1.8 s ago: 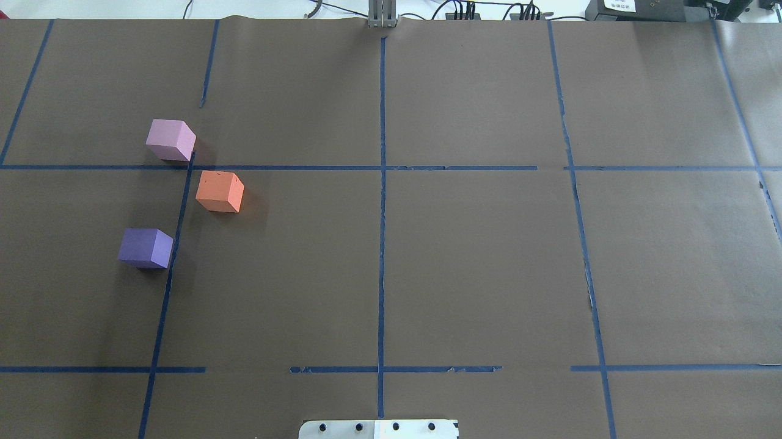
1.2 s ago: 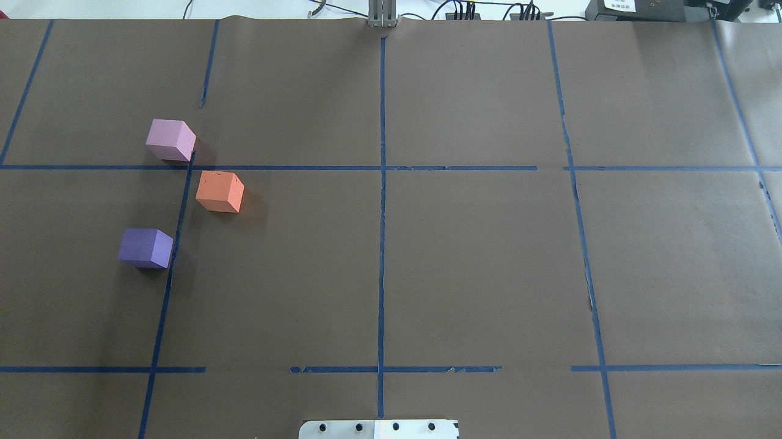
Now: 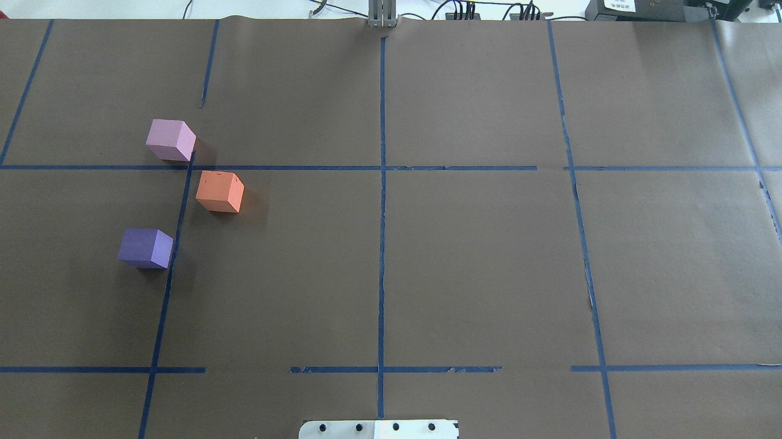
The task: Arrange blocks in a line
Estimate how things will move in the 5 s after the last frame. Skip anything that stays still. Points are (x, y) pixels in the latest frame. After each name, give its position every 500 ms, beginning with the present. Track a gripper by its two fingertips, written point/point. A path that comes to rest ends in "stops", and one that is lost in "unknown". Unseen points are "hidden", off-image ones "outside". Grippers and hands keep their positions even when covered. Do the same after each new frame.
robot's left gripper: outside (23, 144)/(68, 151) (122, 155)/(165, 164) (163, 173)/(207, 179) (181, 178)/(224, 182) (187, 180)/(231, 182) (192, 186)/(235, 187) (197, 189)/(239, 191) (202, 193)/(242, 195) (208, 195)/(240, 196) (209, 187)/(236, 188)

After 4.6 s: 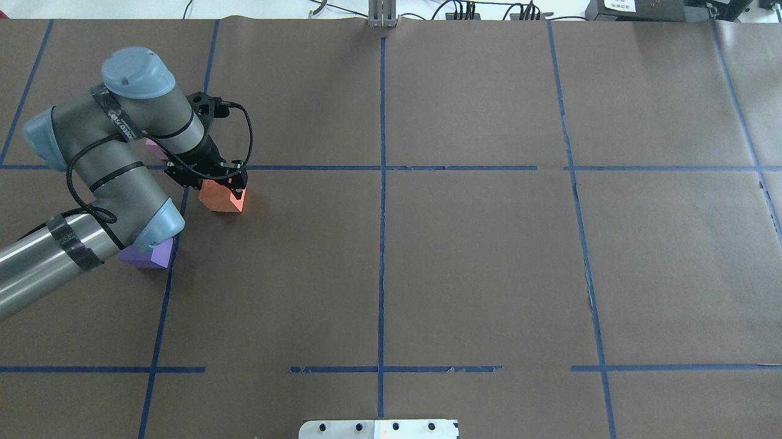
orange block: (222, 193) (210, 174) (173, 168) (133, 163) (123, 173) (143, 190) (150, 195) (152, 196) (154, 196) stops
robot's left gripper: (211, 195)/(238, 197) (202, 178)/(229, 179) (155, 153)/(184, 153) (117, 159)/(146, 160) (111, 172)/(140, 174) (131, 191)/(159, 194) (139, 196)/(166, 199) (142, 197)/(168, 200) (144, 198)/(170, 201) stops

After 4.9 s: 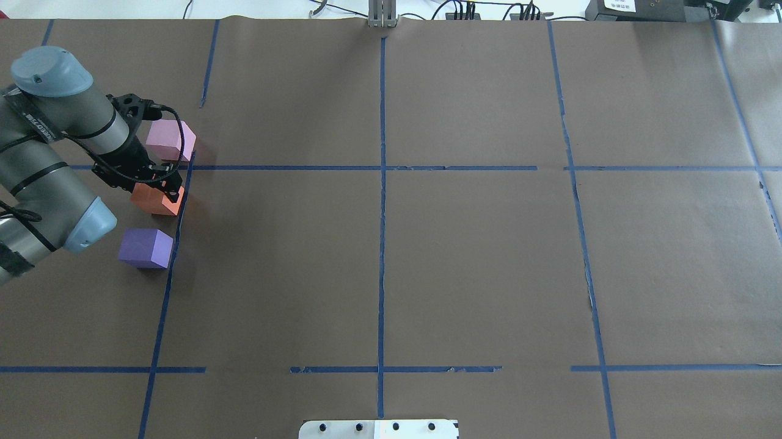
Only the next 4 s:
robot's left gripper: (144, 197)/(174, 200) (137, 193)/(179, 198) (136, 190)/(178, 193) (129, 173)/(173, 175) (90, 139)/(138, 138) outside/(24, 110) outside outside outside

